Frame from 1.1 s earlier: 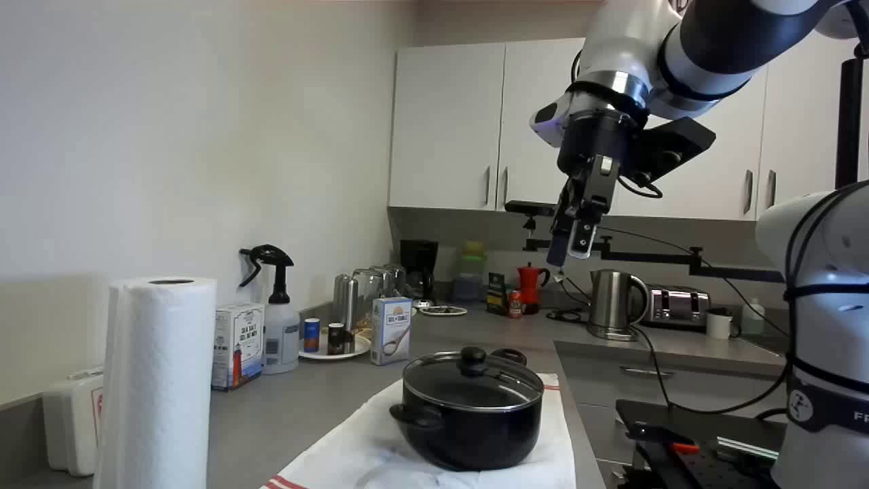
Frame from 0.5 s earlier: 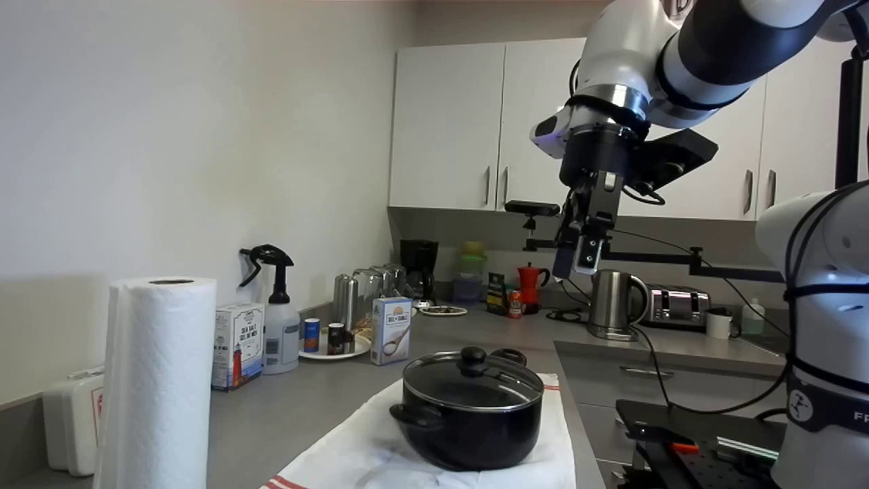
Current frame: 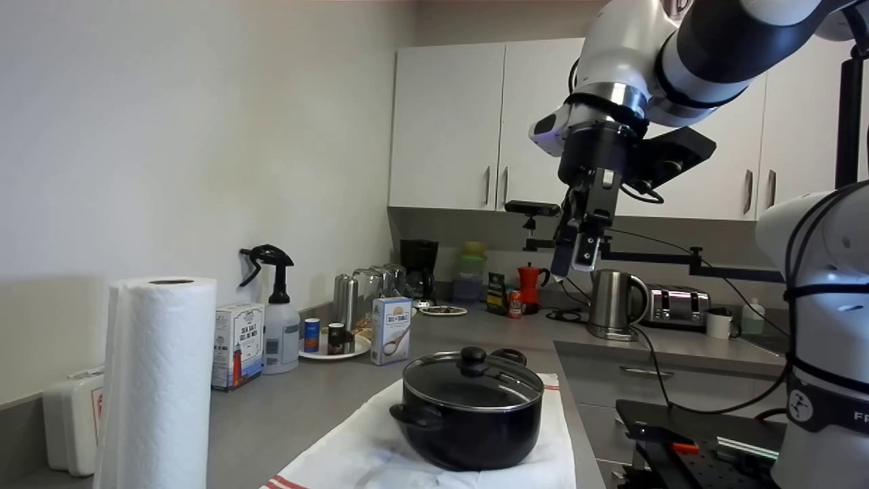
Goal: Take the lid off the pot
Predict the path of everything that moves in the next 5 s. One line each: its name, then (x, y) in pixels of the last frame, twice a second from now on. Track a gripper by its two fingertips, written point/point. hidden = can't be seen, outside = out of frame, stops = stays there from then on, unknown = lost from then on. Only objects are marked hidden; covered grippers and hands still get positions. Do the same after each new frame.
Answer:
glass pot lid with black knob: (472, 379) (472, 379) (472, 379) (472, 379) (472, 379) (472, 379) (472, 379) (472, 379) (472, 379) (472, 378) (471, 361)
gripper: (556, 275)/(576, 272) (538, 275)/(542, 275) (525, 278)/(510, 283) (510, 289)/(488, 298) (500, 307)/(477, 318) (493, 322)/(468, 332) (488, 337)/(463, 347) (486, 345)/(460, 356) (478, 354)/(463, 361) (477, 354)/(463, 360) (476, 333)/(462, 339)

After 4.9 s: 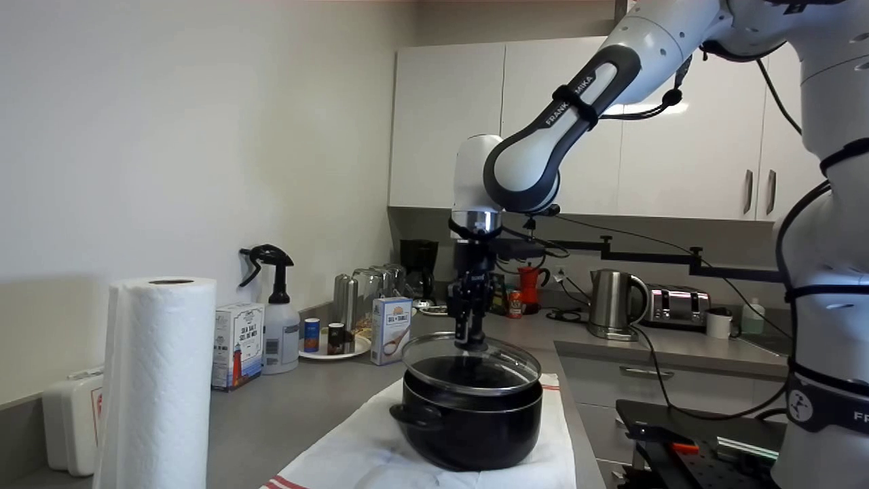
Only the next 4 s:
glass pot lid with black knob: (471, 361) (472, 359) (474, 370) (484, 410) (497, 455) (486, 476) (471, 488) (459, 488) (454, 488)
gripper: (475, 337)/(462, 342) (476, 330)/(464, 337) (474, 336)/(465, 346) (477, 356)/(472, 372) (488, 408)/(489, 432) (491, 462)/outside (476, 482)/outside (461, 488)/outside (451, 465)/outside

